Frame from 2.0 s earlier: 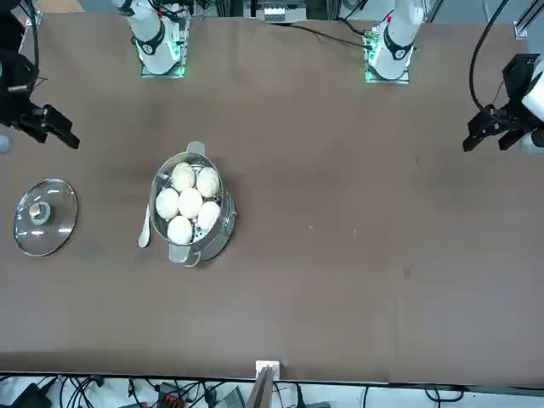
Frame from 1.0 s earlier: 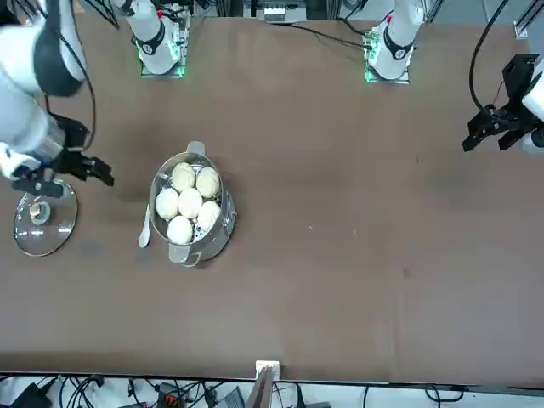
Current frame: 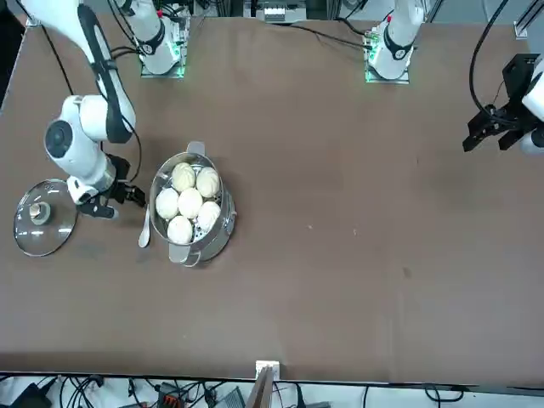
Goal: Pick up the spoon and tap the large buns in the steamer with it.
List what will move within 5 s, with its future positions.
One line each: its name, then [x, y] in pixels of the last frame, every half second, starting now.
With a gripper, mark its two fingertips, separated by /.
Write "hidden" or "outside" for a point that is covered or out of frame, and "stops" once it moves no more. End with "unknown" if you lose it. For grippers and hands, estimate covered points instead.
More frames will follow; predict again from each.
left gripper: [144, 206]/[122, 202] [149, 211]/[128, 207] [151, 212]/[132, 210] [155, 215]/[136, 213] [156, 216]/[139, 215] [156, 217]/[139, 215] [156, 218]/[139, 216] [156, 218]/[140, 216] [156, 218]/[140, 217] [154, 218]/[141, 217] [151, 218]/[143, 217]

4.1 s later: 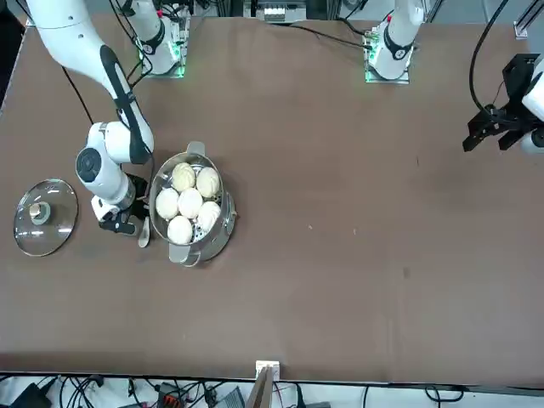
white spoon: [145, 229] [145, 229] [145, 229] [144, 229] [144, 229] [144, 227] [125, 212] [115, 199] [140, 191] [170, 185] [178, 186]
left gripper: [156, 218]/[140, 217] [153, 218]/[142, 217] [150, 218]/[143, 217] [149, 218]/[144, 218] [149, 218]/[144, 218] [148, 217]/[143, 216] [132, 203]/[125, 202] [125, 190]/[116, 189] [149, 180]/[140, 178] [180, 174]/[171, 172] [188, 179]/[180, 177]

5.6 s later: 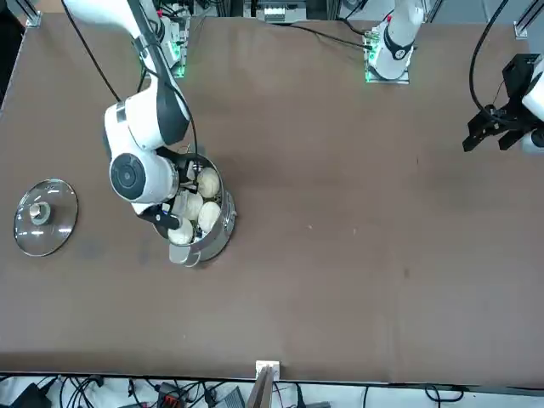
white spoon: [183, 192] [178, 188] [177, 188] [180, 190] [184, 193] [186, 194] [183, 191] [177, 186] [169, 186] [160, 188] [148, 193]
left gripper: [195, 189]/[186, 187] [191, 183]/[183, 181] [188, 180]/[179, 179] [190, 180]/[181, 180] [193, 184]/[184, 184] [195, 185]/[187, 185] [193, 181]/[184, 181] [188, 177]/[180, 177] [180, 178]/[172, 178] [171, 181]/[163, 180] [160, 187]/[151, 186]

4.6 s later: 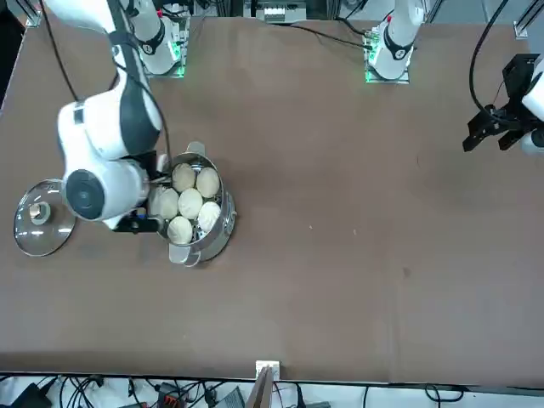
white spoon: [157, 189] [145, 194] [133, 199] [121, 205] [127, 208] [133, 212] [132, 210] [134, 211] [137, 211] stops
left gripper: [169, 182]/[161, 181] [157, 188]/[148, 187] [144, 194]/[136, 194] [132, 201]/[123, 200] [138, 204]/[130, 203] [144, 207]/[136, 206] [141, 206]/[133, 205] [144, 207]/[136, 206] [144, 207]/[137, 206] [147, 207]/[136, 206] [150, 208]/[134, 207]

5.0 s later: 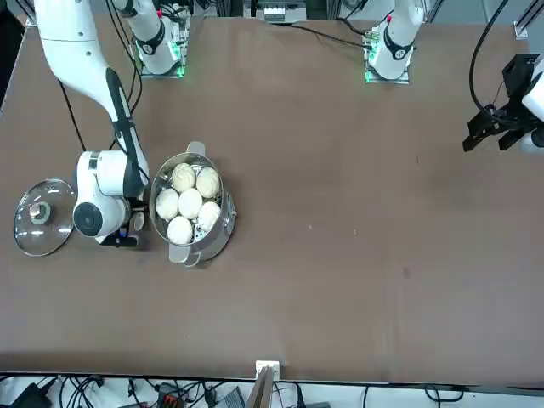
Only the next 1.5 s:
left gripper: [150, 208]/[134, 207] [134, 203]/[113, 201] [118, 199]/[92, 196] [103, 194]/[71, 191]

